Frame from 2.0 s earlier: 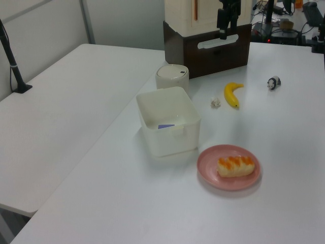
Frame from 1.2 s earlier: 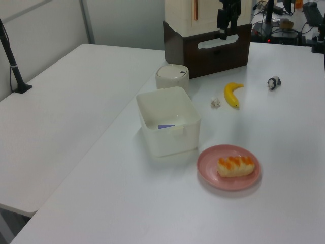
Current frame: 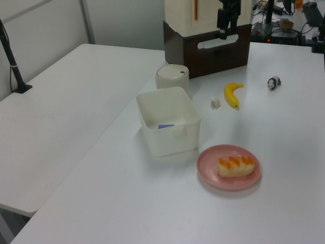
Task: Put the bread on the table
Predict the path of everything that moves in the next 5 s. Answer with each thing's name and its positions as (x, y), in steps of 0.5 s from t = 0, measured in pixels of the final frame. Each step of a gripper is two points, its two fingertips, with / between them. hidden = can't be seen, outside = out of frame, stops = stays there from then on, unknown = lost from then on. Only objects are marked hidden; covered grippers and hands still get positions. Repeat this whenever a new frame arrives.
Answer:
bread roll with orange top: (236, 167) (236, 167) (236, 167) (236, 167) (236, 167) (236, 167) (236, 167) (236, 167) (236, 167) (235, 166) (229, 158)
gripper: (233, 31)/(223, 40) (233, 31)/(223, 40) (232, 39)/(227, 49) (234, 55)/(232, 68) (241, 76)/(244, 92) (235, 104)/(240, 122) (242, 132)/(250, 151) (238, 149)/(247, 168) (236, 155)/(246, 174) (233, 155)/(240, 171) (233, 161)/(234, 164)

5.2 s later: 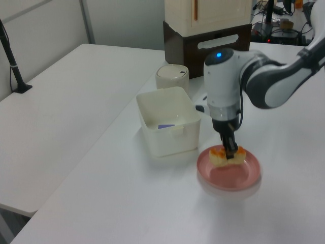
bread roll with orange top: (227, 156) (234, 122) (231, 102) (227, 110) (226, 117) stops
gripper: (229, 157)/(230, 159) (236, 120)/(237, 123) (234, 93)/(235, 95) (229, 113)/(230, 115) (226, 111)/(229, 118) (222, 101)/(228, 115) (229, 71)/(235, 82) (223, 43)/(223, 52) (222, 39)/(216, 48) (228, 36)/(220, 45) (227, 31)/(219, 39)

